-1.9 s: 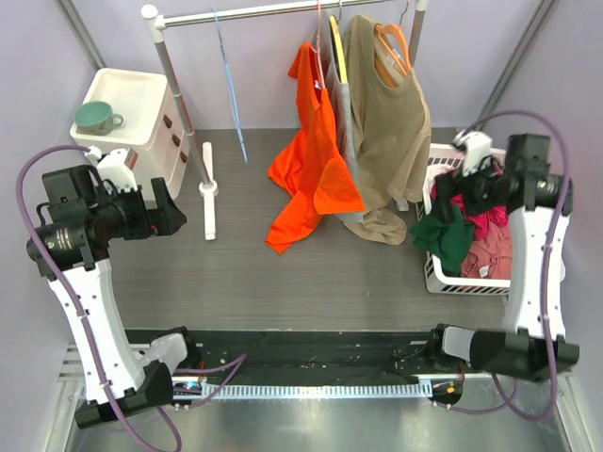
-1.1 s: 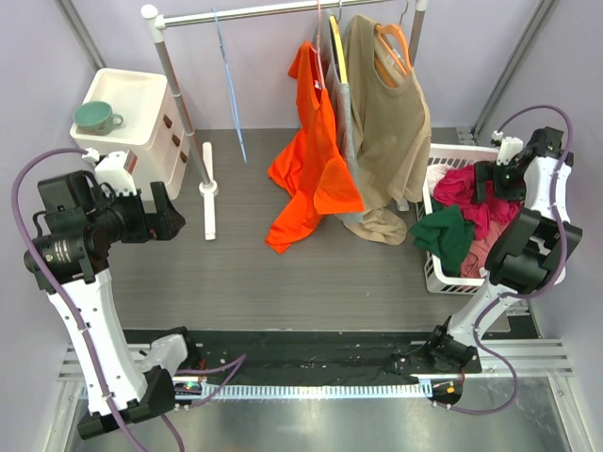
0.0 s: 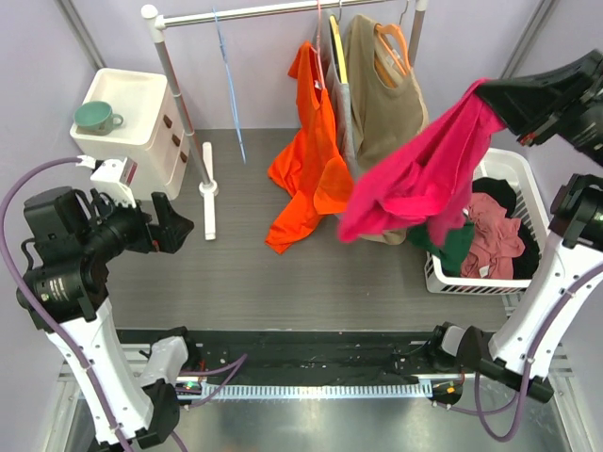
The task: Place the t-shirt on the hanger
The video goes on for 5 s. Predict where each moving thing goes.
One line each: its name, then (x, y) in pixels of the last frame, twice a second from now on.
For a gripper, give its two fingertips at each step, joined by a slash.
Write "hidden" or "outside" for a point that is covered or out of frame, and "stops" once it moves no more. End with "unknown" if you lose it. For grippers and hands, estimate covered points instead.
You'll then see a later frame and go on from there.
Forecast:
pink t-shirt: (426, 175) (366, 211) (307, 246) (288, 280) (278, 297) (278, 299) (283, 299) (294, 297) stops
robot's left gripper: (154, 215)/(192, 219) (161, 204)/(197, 213) (173, 212)/(206, 229) (176, 216)/(206, 240) (245, 269)/(249, 299) (300, 274)/(305, 297) (313, 283)/(316, 292) (264, 259)/(264, 260) (245, 280)/(245, 280) (240, 290)/(240, 290) (239, 290)/(239, 290)
robot's right gripper: (481, 82)/(481, 82) (392, 112)/(392, 112) (285, 209)/(285, 209) (274, 252)/(284, 225) (347, 284)/(359, 269) (335, 272)/(348, 263) (341, 270)/(341, 270) (381, 261)/(381, 261) (377, 271)/(385, 249) (329, 259)/(334, 247) (315, 268)/(321, 252)

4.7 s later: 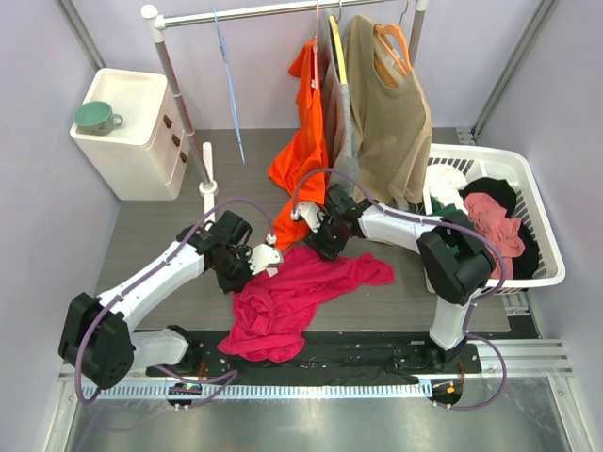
pink t-shirt: (295, 299) (294, 300) (294, 301) (300, 274) (304, 273) (303, 291) stops
robot's left gripper: (240, 290)/(240, 290) (238, 290)/(238, 290) (238, 270)/(238, 270) (237, 168)/(237, 168) (234, 256)/(234, 256) (246, 291)/(246, 304) (240, 297)/(240, 323) (237, 284)/(239, 297) (222, 149)/(252, 162) (231, 107)/(249, 100) (248, 96)/(255, 92)
robot's right gripper: (322, 259)/(329, 244) (320, 270)/(320, 269) (345, 272)/(345, 272) (364, 163)/(364, 163) (371, 238)/(371, 238) (366, 290)/(366, 290) (367, 293)/(367, 293) (368, 308)/(369, 276) (349, 260)/(363, 221) (352, 250)/(370, 212) (354, 245)/(373, 208)

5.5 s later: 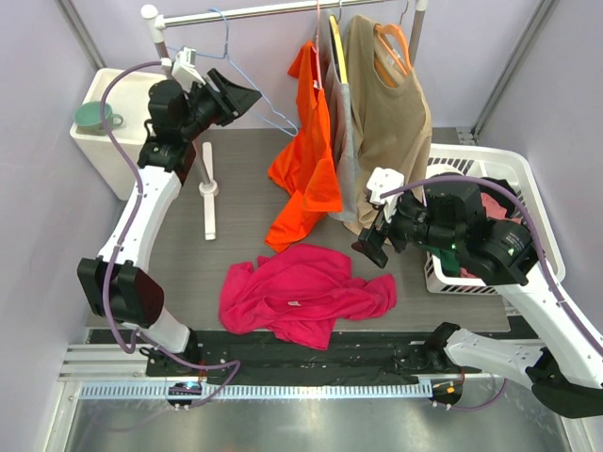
light blue wire hanger: (235, 79) (236, 79) (233, 76) (240, 119) (246, 145) (256, 171) (283, 221) (309, 266) (312, 265) (316, 260) (353, 290)
robot's left gripper: (249, 98)/(259, 92) (254, 91)/(262, 85) (260, 72)/(260, 72) (276, 133)/(276, 133) (275, 157)/(275, 157) (270, 168)/(275, 167) (237, 217)/(254, 248) (254, 230)/(257, 261) (266, 266)/(266, 266) (279, 265)/(279, 265) (247, 255)/(252, 277)
robot's right gripper: (353, 244)/(373, 207) (353, 245)/(373, 208) (350, 241)/(370, 206) (314, 187)/(341, 161) (265, 195)/(288, 176) (276, 200)/(276, 200) (335, 245)/(335, 244) (356, 282)/(356, 282) (350, 291)/(349, 253) (315, 262)/(315, 247) (360, 296)/(358, 282)

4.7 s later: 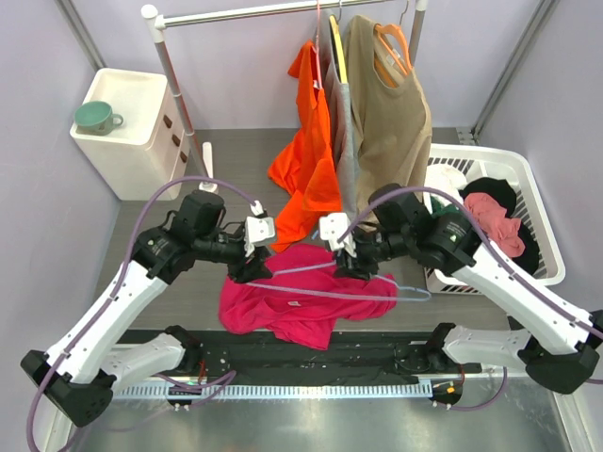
light blue wire hanger: (333, 279) (373, 301) (361, 286) (352, 281) (354, 286) (346, 284) (327, 278) (321, 282) (319, 282) (316, 277) (306, 262)
robot's left gripper: (270, 257)/(272, 274) (245, 267)/(248, 290) (253, 296)/(251, 316) (260, 296)/(259, 311) (262, 304)/(262, 306) (268, 293)/(268, 294) (276, 282)/(276, 282) (265, 270)/(265, 288) (260, 288)/(260, 299) (281, 279)/(282, 280) (277, 272)/(277, 272)
robot's right gripper: (333, 274)/(332, 258) (357, 293)/(355, 279) (340, 276)/(338, 261) (331, 271)/(330, 257) (332, 278)/(330, 264) (326, 277)/(324, 263) (306, 273)/(304, 259) (300, 278)/(299, 264) (296, 276)/(296, 262) (288, 270)/(288, 256) (298, 260)/(310, 228)

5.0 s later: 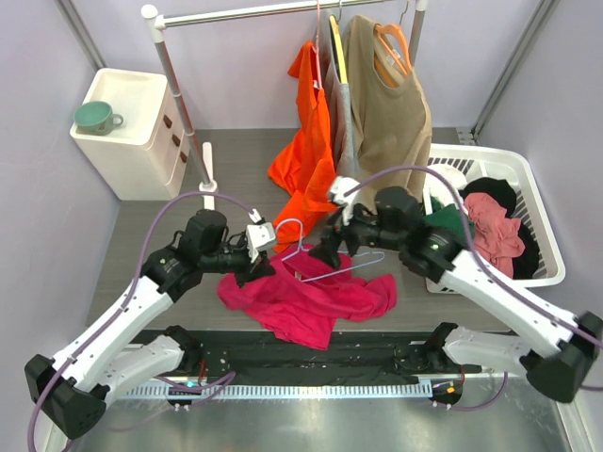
light blue wire hanger: (305, 261) (296, 247) (289, 239) (286, 236) (281, 239) (284, 261) (285, 264) (290, 258) (294, 256) (301, 250) (302, 253)
robot's left gripper: (275, 270)/(276, 271) (273, 263)/(273, 263) (272, 258)/(272, 258) (266, 255)/(267, 255) (253, 258)/(254, 258) (248, 276)/(248, 276) (239, 274)/(239, 274) (260, 267)/(260, 268) (261, 256)/(261, 257) (266, 251)/(266, 251) (268, 254)/(268, 255)
robot's right gripper: (309, 252)/(325, 223) (351, 268)/(364, 253) (328, 283)/(342, 261) (346, 264)/(347, 263) (360, 252)/(360, 252) (358, 259)/(358, 259) (364, 265)/(364, 265) (358, 258)/(358, 258) (359, 265)/(367, 234) (350, 264)/(350, 247) (321, 258)/(321, 257)

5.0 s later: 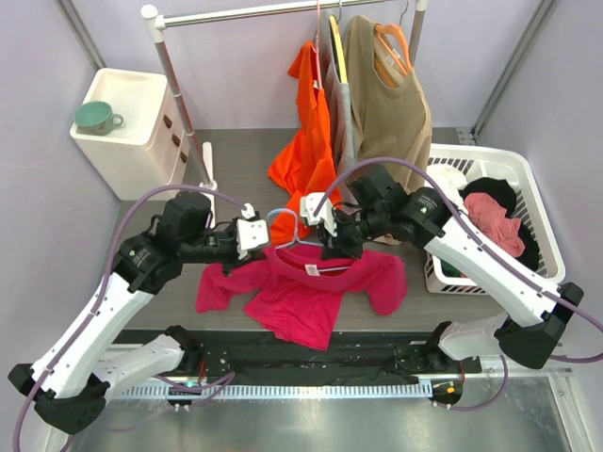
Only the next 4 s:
pink t-shirt: (302, 286) (310, 282) (305, 242) (285, 171) (281, 153) (281, 150) (274, 154) (278, 156) (271, 158)
light blue wire hanger: (302, 253) (306, 236) (305, 170) (297, 70) (300, 56) (304, 58) (279, 66) stops
robot's left gripper: (268, 255)/(268, 255) (229, 249)/(233, 257) (218, 207)/(238, 237) (208, 189)/(238, 216) (205, 199)/(235, 226) (205, 204)/(235, 230) (206, 206)/(236, 230) (203, 212)/(234, 228) (184, 223)/(220, 232)
robot's right gripper: (321, 257)/(321, 256) (335, 238)/(335, 238) (327, 192)/(327, 191) (305, 101)/(306, 100) (307, 75)/(308, 75) (306, 81)/(306, 81) (274, 94)/(291, 86) (292, 95)/(331, 73) (401, 170)/(446, 146)

